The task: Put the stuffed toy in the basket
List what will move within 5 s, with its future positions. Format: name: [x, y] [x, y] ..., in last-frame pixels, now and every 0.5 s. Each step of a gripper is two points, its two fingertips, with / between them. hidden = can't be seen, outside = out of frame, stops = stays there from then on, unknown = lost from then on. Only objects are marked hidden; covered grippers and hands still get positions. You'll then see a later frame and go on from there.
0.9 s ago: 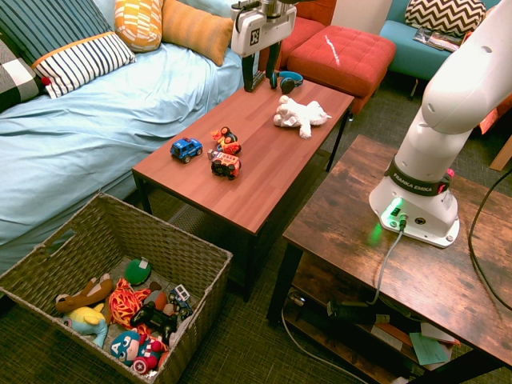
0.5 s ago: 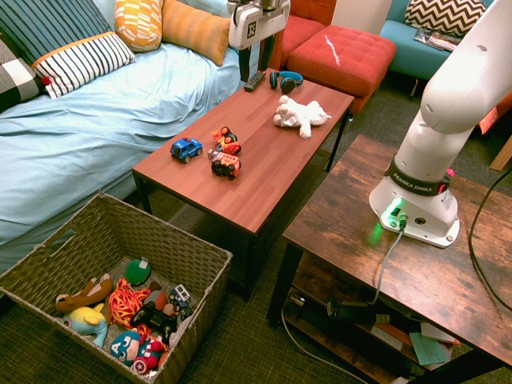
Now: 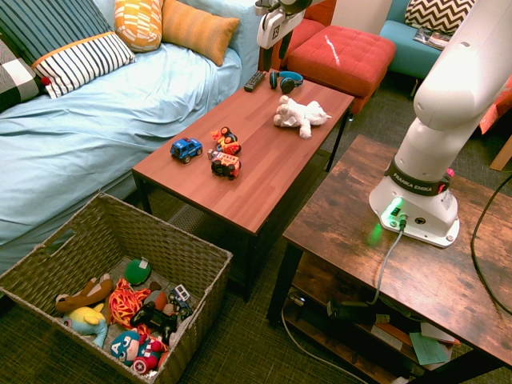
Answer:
white stuffed animal: [302, 116] [302, 116] [302, 116] [302, 116] [302, 116] [302, 116] [301, 116] [270, 108] [235, 98] [198, 110] [159, 146]
gripper: [277, 60]/[264, 71] [288, 69]/[278, 81] [295, 94]/[286, 106] [291, 105]/[282, 117] [288, 110]/[280, 122] [286, 111]/[279, 121] [285, 112]/[281, 117] [272, 92]/[271, 93] [222, 79]/[221, 80] [178, 98]/[177, 99] [148, 117]/[146, 118]

